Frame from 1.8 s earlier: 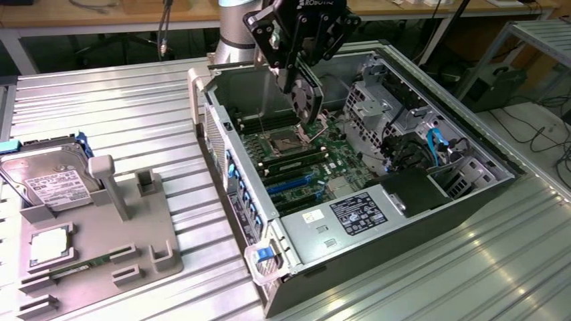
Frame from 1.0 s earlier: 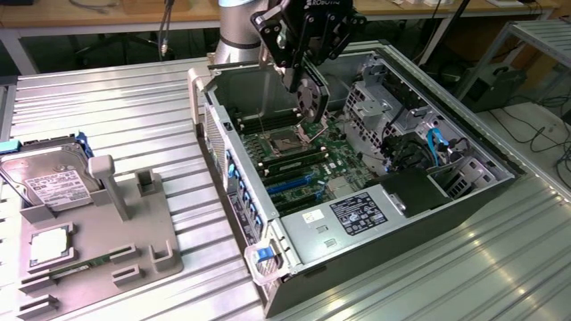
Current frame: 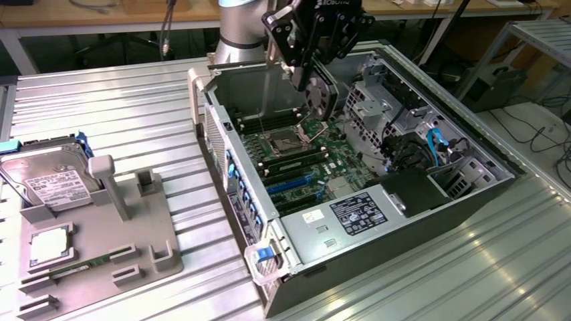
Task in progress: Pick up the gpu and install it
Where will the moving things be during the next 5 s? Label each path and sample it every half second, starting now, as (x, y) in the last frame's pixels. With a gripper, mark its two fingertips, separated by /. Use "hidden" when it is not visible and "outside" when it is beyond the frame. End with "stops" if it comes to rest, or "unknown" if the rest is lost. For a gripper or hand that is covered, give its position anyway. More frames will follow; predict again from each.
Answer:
green graphics card with fan: (304, 75) (310, 74) (318, 73) (327, 72) (336, 70) stops
gripper: (311, 84)/(299, 86) (316, 83)/(305, 85) (322, 82)/(310, 84) (326, 82)/(315, 84) (338, 80)/(328, 82) (347, 79)/(337, 81) stops

